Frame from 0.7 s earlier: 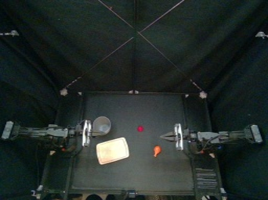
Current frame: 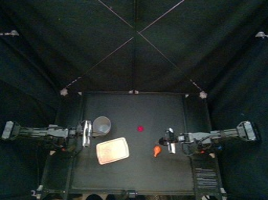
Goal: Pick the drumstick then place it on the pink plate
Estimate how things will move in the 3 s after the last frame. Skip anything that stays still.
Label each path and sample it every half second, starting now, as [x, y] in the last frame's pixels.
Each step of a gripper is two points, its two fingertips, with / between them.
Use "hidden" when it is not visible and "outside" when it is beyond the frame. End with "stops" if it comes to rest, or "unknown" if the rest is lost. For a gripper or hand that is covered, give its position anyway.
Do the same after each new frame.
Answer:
right gripper: [158, 141]/[158, 142] [164, 141]/[166, 146] [162, 141]/[165, 151] [160, 143]/[163, 152] [157, 145]/[160, 154] [156, 145]/[159, 154] [155, 146]/[158, 154]

